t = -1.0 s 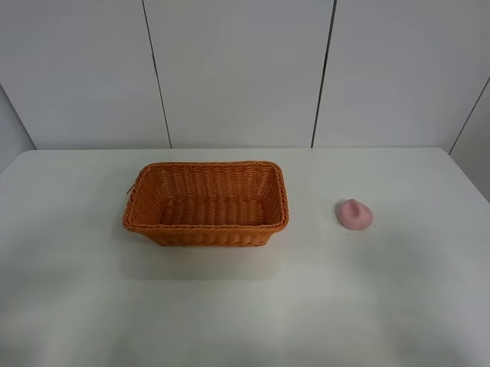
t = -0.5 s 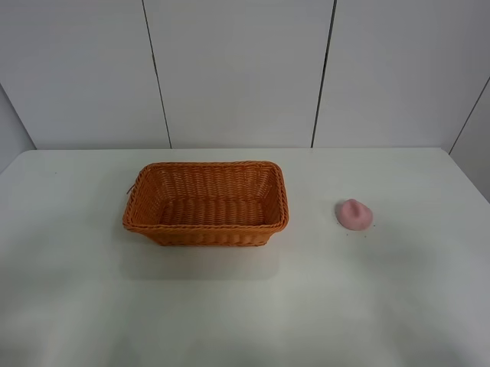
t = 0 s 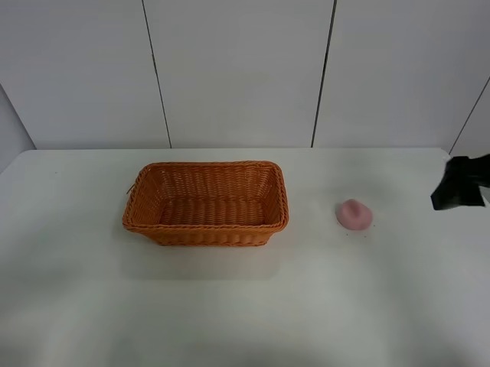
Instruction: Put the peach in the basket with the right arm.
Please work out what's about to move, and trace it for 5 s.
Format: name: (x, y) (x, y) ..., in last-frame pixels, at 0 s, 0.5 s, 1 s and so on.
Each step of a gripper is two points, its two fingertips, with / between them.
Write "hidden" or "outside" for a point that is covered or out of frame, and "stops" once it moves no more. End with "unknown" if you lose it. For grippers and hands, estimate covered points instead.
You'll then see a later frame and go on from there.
pink peach: (355, 215) (355, 215) (355, 215) (355, 215) (357, 182) (360, 140) (326, 126) (229, 152) (215, 200) (210, 209) (208, 212)
black robot gripper: (436, 209)/(488, 208) (378, 183)/(432, 181) (358, 201)/(407, 199) (338, 220)/(382, 217) (343, 187)/(371, 186) (351, 143)/(362, 145) (320, 128)/(323, 131) (222, 156)/(226, 157) (208, 206)/(213, 207) (190, 177)/(226, 164) (208, 148)/(253, 134)

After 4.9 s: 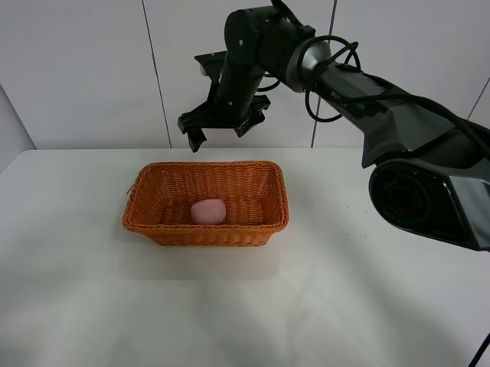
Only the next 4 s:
black robot gripper: (194, 152)/(240, 137) (279, 126)/(322, 119) (356, 117)/(400, 117) (353, 120)/(397, 121) outside outside outside outside outside

